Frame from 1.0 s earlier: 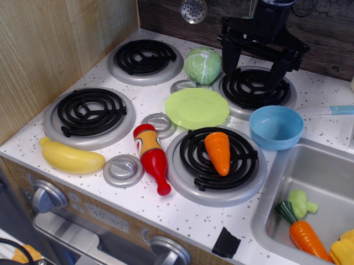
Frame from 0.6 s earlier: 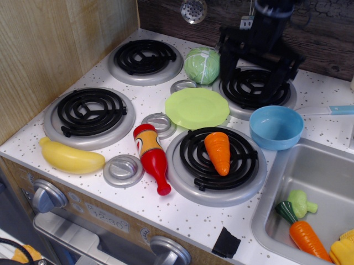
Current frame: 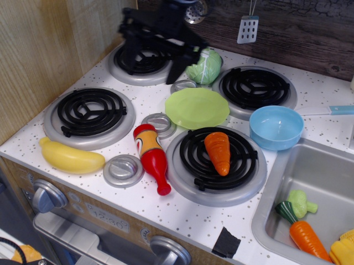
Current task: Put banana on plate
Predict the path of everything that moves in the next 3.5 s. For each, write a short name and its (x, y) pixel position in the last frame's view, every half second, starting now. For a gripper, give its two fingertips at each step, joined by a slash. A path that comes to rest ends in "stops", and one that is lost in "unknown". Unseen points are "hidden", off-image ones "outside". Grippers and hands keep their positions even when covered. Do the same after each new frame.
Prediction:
yellow toy banana: (71, 157) (71, 157) (71, 157) (72, 158) (72, 161) (121, 124) (170, 87) (202, 105)
black robot gripper: (128, 68)/(169, 84) (82, 103)/(127, 107) (65, 137)/(110, 128) (53, 163)/(91, 149) (59, 177)/(87, 161) (107, 138)/(134, 124) (154, 98)/(182, 88) (189, 117)/(214, 107)

